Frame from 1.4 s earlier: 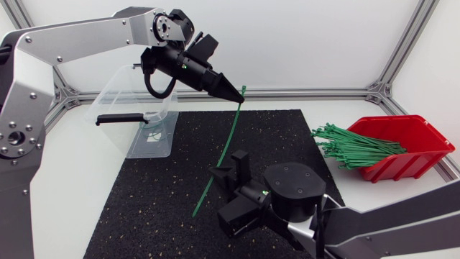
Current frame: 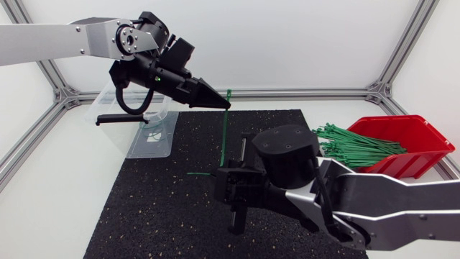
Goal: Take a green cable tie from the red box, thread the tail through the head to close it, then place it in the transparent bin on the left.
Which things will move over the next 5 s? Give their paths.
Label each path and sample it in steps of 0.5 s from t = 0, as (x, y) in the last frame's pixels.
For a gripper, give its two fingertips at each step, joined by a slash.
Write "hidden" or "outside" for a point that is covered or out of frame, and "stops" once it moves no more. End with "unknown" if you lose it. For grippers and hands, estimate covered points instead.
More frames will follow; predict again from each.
robot's left gripper: (231, 108)/(231, 108) (227, 106)/(227, 106) (227, 109)/(227, 109) (228, 116)/(228, 116) (222, 121)/(222, 121) (221, 119)/(221, 119) (222, 129)/(222, 129) (225, 133)/(225, 133) (225, 136)/(225, 136) (228, 141)/(228, 141) (228, 139)/(228, 139)
robot's right gripper: (206, 174)/(206, 174) (204, 176)/(204, 176) (216, 178)/(216, 178) (222, 180)/(222, 180) (220, 177)/(220, 177) (222, 177)/(222, 177) stops

